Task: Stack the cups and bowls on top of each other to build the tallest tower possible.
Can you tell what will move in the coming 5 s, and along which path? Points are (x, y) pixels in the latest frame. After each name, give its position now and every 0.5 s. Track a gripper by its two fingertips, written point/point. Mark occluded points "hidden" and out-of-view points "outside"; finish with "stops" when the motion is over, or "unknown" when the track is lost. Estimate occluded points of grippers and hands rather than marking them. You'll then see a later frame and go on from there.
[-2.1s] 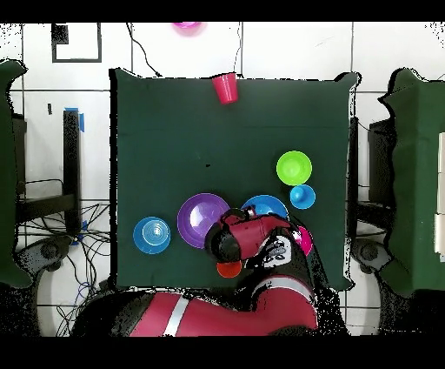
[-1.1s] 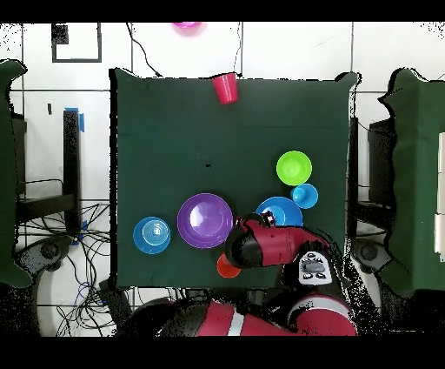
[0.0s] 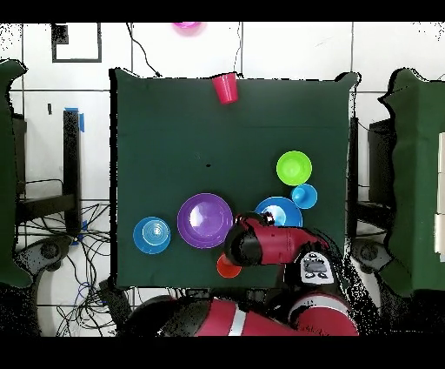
large blue bowl: (278, 220) (275, 220) (264, 219) (270, 217) (270, 218) (269, 218) (271, 213) (275, 210) (275, 205) (272, 203) (261, 200)
gripper: (253, 214)/(266, 213) (240, 220)/(252, 219) (241, 221)/(245, 221) (248, 220)/(248, 220) (248, 221)/(248, 221) (247, 220)/(247, 220) (249, 216)/(249, 216) (252, 211)/(252, 211) (252, 205)/(252, 205) (249, 201)/(249, 201) (238, 196)/(238, 196)

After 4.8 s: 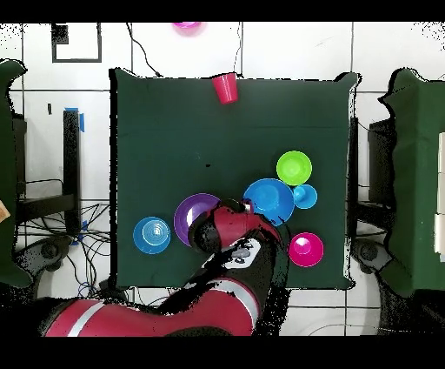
large blue bowl: (268, 202) (250, 198) (242, 190) (251, 190) (260, 188) (259, 185) (257, 186) (254, 179) (252, 172) (250, 163) (247, 150)
gripper: (243, 198)/(243, 198) (227, 194)/(227, 194) (218, 188)/(218, 188) (224, 186)/(224, 186) (239, 186)/(239, 186) (236, 183)/(236, 183) (235, 184)/(235, 184) (233, 177)/(233, 177) (230, 170)/(230, 170) (229, 161)/(229, 161) (224, 147)/(224, 147)

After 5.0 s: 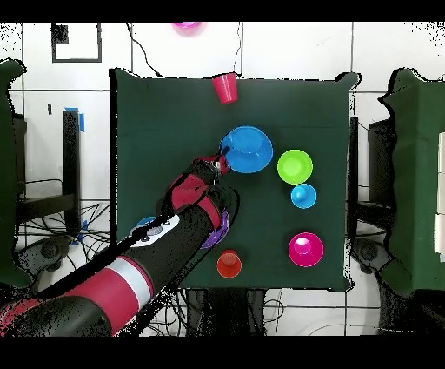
large blue bowl: (247, 150) (257, 141) (262, 141) (262, 129) (265, 128) (257, 132) (241, 138) (228, 143) (219, 146) (207, 149) (189, 157)
gripper: (224, 147)/(224, 147) (233, 139)/(233, 139) (239, 138)/(239, 138) (240, 133)/(240, 133) (244, 129)/(244, 129) (239, 128)/(239, 128) (215, 137)/(215, 137) (205, 140)/(205, 140) (201, 145)/(201, 145) (190, 149)/(190, 149) (174, 155)/(174, 155)

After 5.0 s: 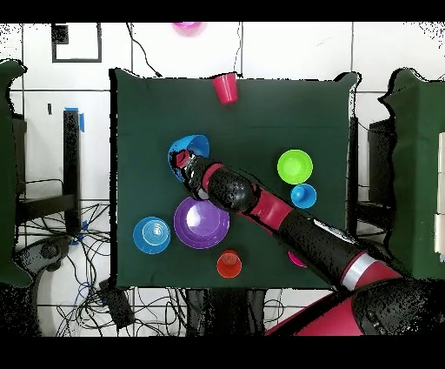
large blue bowl: (189, 157) (177, 166) (172, 174) (171, 183) (170, 194) (174, 195) (177, 187) (182, 173) (185, 159) (173, 143) (156, 126)
gripper: (176, 154)/(176, 154) (164, 162)/(164, 162) (161, 166)/(161, 166) (159, 174)/(159, 174) (158, 187)/(158, 187) (162, 189)/(162, 189) (166, 174)/(166, 174) (167, 162)/(167, 162) (174, 158)/(174, 158) (163, 134)/(163, 134) (137, 113)/(137, 113)

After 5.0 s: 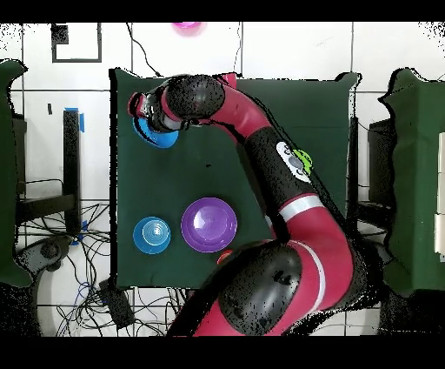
large blue bowl: (156, 126) (159, 124) (160, 123) (153, 121) (147, 122) (150, 122) (158, 122) (168, 119) (172, 116) (174, 117) (177, 117)
gripper: (138, 114)/(138, 114) (143, 108)/(143, 108) (147, 108)/(147, 108) (142, 106)/(142, 106) (137, 105)/(137, 105) (140, 105)/(140, 105) (149, 108)/(149, 108) (161, 105)/(161, 105) (162, 103)/(162, 104) (157, 99)/(166, 108) (159, 100)/(167, 109)

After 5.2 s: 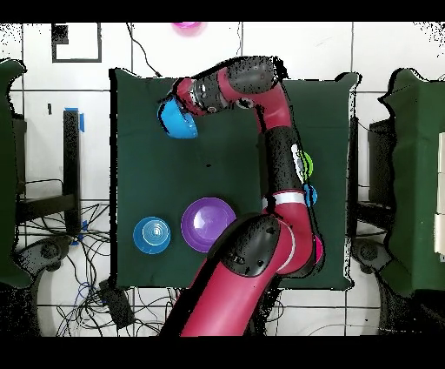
large blue bowl: (178, 117) (181, 118) (144, 134) (162, 148) (155, 151) stops
gripper: (162, 103)/(171, 111) (169, 111)/(178, 119) (180, 116)/(190, 123) (190, 116)/(200, 123) (192, 118)/(201, 125) (192, 123)/(202, 128) (189, 122)/(201, 126) (195, 116)/(209, 117) (196, 116)/(210, 117) (179, 119)/(193, 122) (165, 122)/(177, 126)

